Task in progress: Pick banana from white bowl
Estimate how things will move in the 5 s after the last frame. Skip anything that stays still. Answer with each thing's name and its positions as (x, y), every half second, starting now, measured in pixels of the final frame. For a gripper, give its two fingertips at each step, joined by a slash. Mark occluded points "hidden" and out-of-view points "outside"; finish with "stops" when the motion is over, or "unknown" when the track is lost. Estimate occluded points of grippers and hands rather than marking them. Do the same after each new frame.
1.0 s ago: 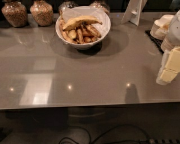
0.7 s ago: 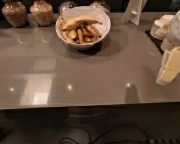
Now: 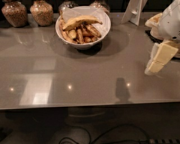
robot gripper: (148, 73)/(146, 24) (129, 58)/(128, 11) (119, 49)/(117, 4) (111, 41)/(109, 2) (103, 32)/(102, 0) (94, 26)/(94, 4) (88, 24)/(88, 7) (85, 25)/(86, 9) (83, 26)/(84, 11) (81, 28)/(82, 13) (80, 28)/(81, 14)

